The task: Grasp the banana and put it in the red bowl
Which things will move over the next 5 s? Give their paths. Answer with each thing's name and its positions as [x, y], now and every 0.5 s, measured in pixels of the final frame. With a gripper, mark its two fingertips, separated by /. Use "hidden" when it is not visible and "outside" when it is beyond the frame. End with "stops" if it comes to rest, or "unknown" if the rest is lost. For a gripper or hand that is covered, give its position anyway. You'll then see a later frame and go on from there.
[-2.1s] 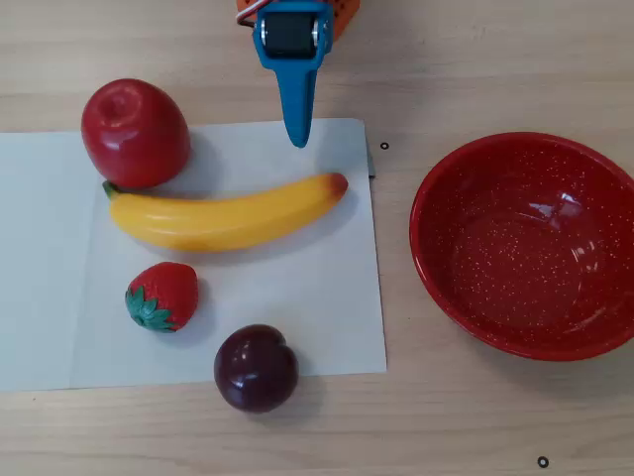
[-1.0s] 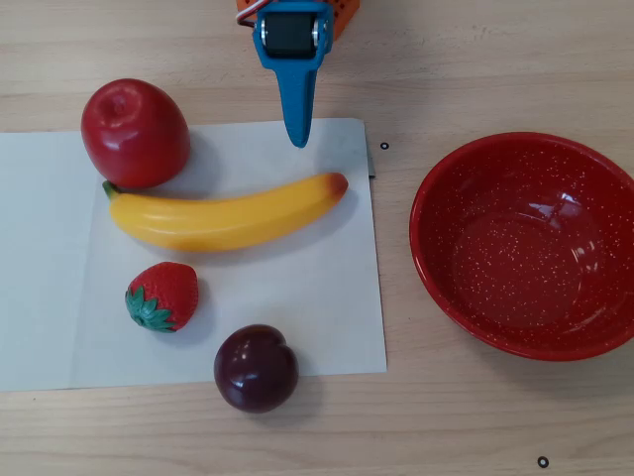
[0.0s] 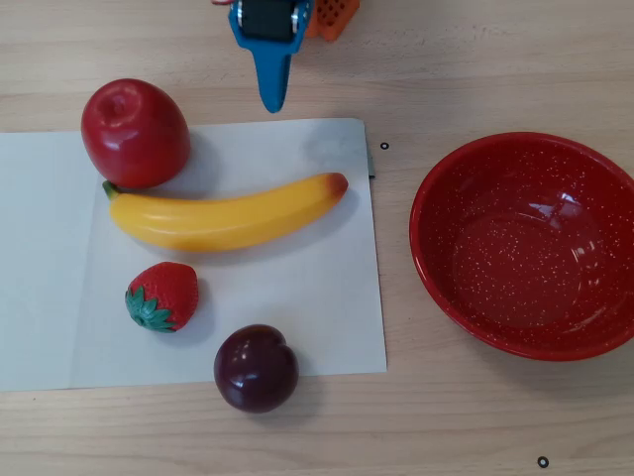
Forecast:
yellow banana: [227, 218] [227, 218] [227, 218] [227, 218] [227, 218] [227, 218] [227, 218] [235, 204] [234, 184] [217, 162] [308, 155]
red apple: [136, 134] [136, 134] [136, 134] [136, 134] [136, 134] [136, 134] [136, 134] [177, 97] [187, 87] stops
blue gripper: [273, 110]/[274, 104] [253, 98]/[255, 92] [230, 193]/[243, 123] [230, 244]/[243, 149] [236, 284]/[246, 174] [239, 291]/[248, 184] [241, 277]/[249, 186] [245, 251]/[249, 180] [239, 232]/[244, 164] [222, 216]/[228, 142] [337, 207]/[329, 133]

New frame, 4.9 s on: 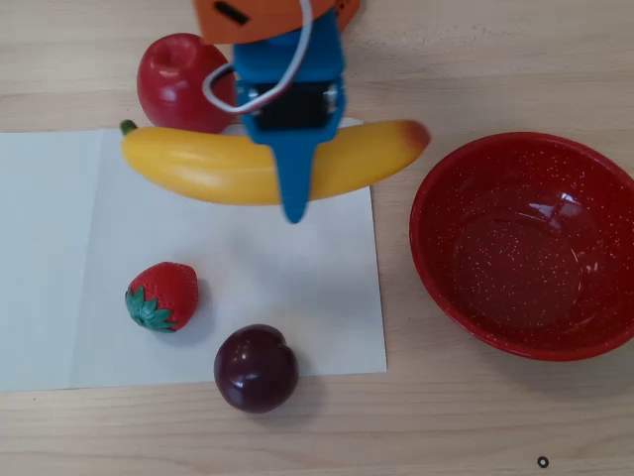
yellow banana: [274, 166] [445, 115] [525, 181] [544, 214] [560, 237] [560, 221] [557, 232] [557, 226] [558, 230] stops
blue gripper: [294, 220]/[294, 142] [507, 155]/[470, 96] [587, 215]/[538, 167] [612, 216]/[542, 169] [611, 199]/[537, 160] [505, 111]/[495, 102] [378, 61]/[376, 54] [322, 108]/[322, 101] [305, 151]/[305, 144] [304, 158]/[304, 152] [305, 153]/[305, 146]

